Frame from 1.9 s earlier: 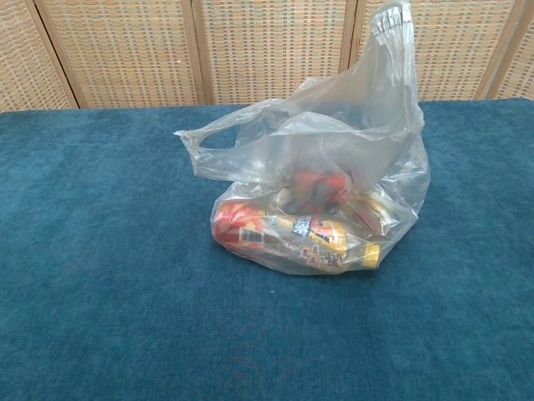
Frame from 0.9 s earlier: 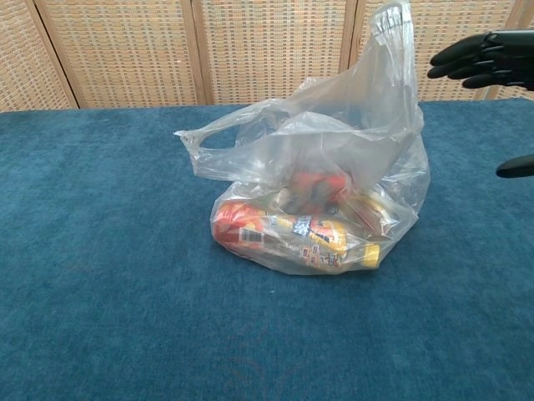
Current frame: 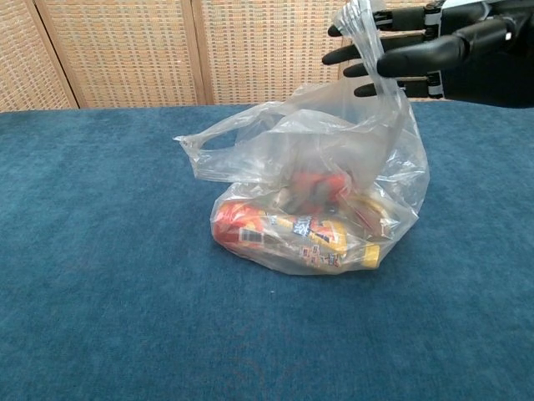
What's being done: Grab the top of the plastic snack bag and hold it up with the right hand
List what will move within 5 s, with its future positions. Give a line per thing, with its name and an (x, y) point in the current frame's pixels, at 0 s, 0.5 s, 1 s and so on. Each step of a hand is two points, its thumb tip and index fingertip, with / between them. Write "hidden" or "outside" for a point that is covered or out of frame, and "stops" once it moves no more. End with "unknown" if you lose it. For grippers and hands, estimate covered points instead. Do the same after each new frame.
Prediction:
clear plastic snack bag: (321, 160) (320, 159) (320, 160) (321, 153) (323, 149) (323, 147) (324, 146) (325, 146) (325, 145) (325, 144) (323, 140)
right robot hand: (380, 65)/(330, 31) (378, 0)/(306, 5) (350, 0)/(273, 4) outside outside outside outside outside outside outside outside
left robot hand: outside outside outside outside outside (79, 116)/(112, 8) (135, 124)/(179, 29) (171, 129)/(222, 51) (189, 129)/(217, 84) (206, 112)/(202, 96) (218, 34)/(192, 29)

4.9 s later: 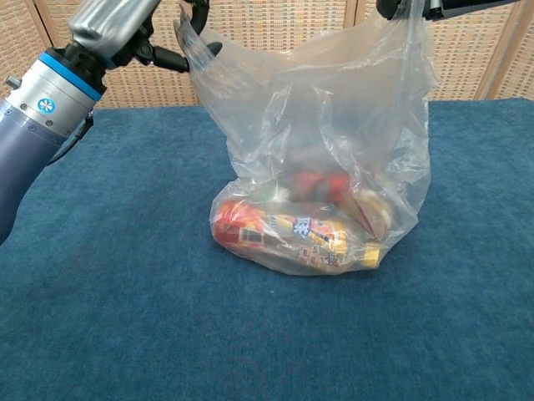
left robot hand: (219, 47)/(193, 37) (214, 5)/(190, 12) outside outside outside outside outside outside outside outside outside

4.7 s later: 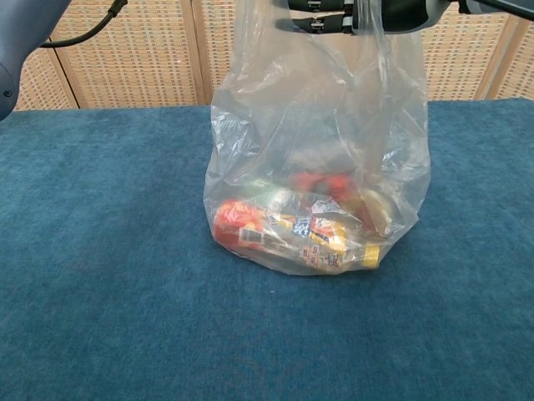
clear plastic snack bag: (319, 136) (317, 137) (315, 137) (315, 137) (315, 137) (315, 138) (315, 138) (317, 137) (322, 135) (327, 133) (328, 131)

